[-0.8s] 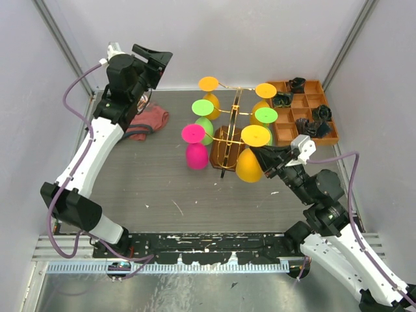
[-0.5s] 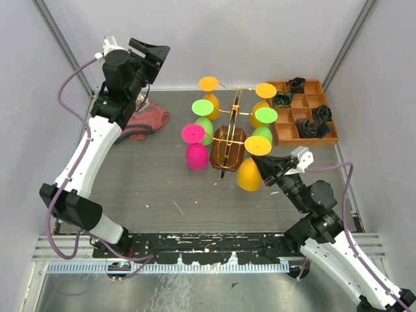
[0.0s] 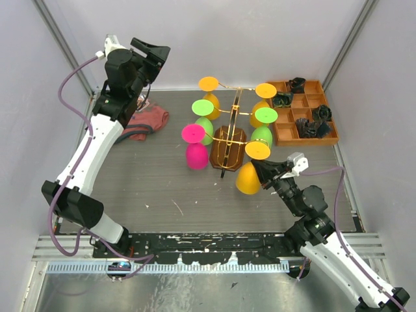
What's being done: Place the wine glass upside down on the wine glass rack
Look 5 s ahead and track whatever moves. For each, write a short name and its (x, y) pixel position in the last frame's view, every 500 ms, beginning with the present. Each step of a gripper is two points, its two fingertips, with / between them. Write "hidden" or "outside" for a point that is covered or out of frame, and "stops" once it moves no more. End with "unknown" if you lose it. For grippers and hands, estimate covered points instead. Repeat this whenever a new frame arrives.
orange wine glass: (252, 168) (250, 164) (262, 163) (269, 168) (272, 169) (275, 169) (277, 167) (278, 163) stops
gold wire rack with wooden base: (230, 136) (230, 136) (233, 138) (236, 140) (238, 141) stops
pink wine glass: (196, 148) (196, 148) (201, 153) (206, 157) (210, 158) (214, 159) stops
green wine glass: (203, 122) (203, 122) (205, 126) (206, 131) (208, 132) (210, 133) stops
green wine glass: (263, 129) (263, 129) (265, 131) (268, 136) (270, 135) (272, 134) stops
orange wine glass: (210, 99) (210, 98) (208, 103) (208, 105) (208, 107) stops
robot's left gripper: (159, 62)/(167, 48) (156, 61)/(164, 46) (153, 60)/(161, 46) (154, 61)/(162, 46) (154, 61)/(162, 46) (153, 61)/(161, 47) (153, 61)/(160, 46) (151, 59)/(159, 44) (150, 59)/(159, 44) (143, 64)/(156, 52) (125, 75)/(142, 64)
robot's right gripper: (253, 159)/(254, 158) (251, 154)/(252, 153) (266, 151)/(267, 151) (272, 157)/(273, 157) (276, 156)/(277, 156) (278, 157)/(280, 157) (275, 160)/(284, 159) (286, 159)/(305, 158) (290, 146)/(320, 145) (261, 65)/(296, 57) (252, 46)/(281, 42)

